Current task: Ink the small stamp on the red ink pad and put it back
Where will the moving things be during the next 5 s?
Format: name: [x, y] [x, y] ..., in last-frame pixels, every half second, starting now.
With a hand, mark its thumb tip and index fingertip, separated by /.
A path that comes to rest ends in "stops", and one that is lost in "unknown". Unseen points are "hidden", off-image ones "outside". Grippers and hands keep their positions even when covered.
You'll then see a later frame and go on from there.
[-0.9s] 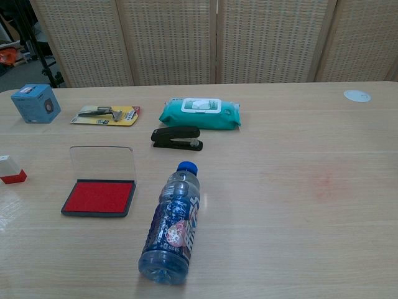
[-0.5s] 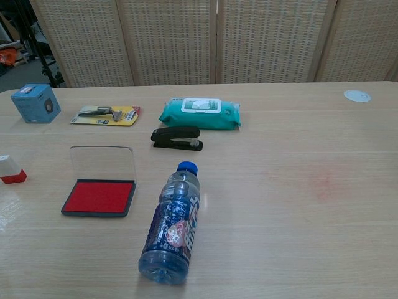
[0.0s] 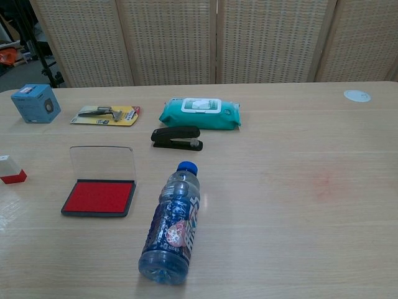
small white and red stamp: [10, 169] [10, 169] [10, 169] [10, 169] [10, 169] [10, 169] [14, 168] [38, 167] [61, 173] [82, 186] [88, 190]
robot hand: outside outside outside outside [0, 166]/[1, 153] [0, 164]/[3, 156] [4, 163]/[7, 155] [24, 159]/[31, 151] [49, 166]/[56, 158] [71, 178]/[77, 171] [78, 184]/[84, 176]

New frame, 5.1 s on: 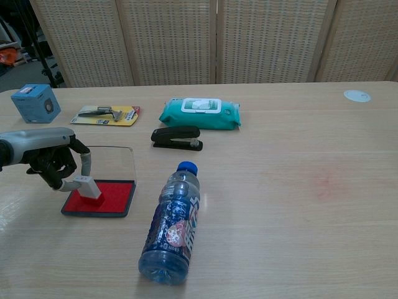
small white and red stamp: [89, 191] [90, 191] [89, 192] [87, 191] [53, 162] [20, 160] [9, 171] [13, 177] stops
robot hand: [79, 184]/[85, 176] [80, 186]/[86, 178] [80, 189]/[87, 179] [78, 186]/[84, 177] [43, 156]/[50, 147] [11, 154]/[16, 146] [1, 165]/[5, 157] [4, 172]/[12, 163] [4, 172]/[18, 161] [3, 170]/[21, 154] outside

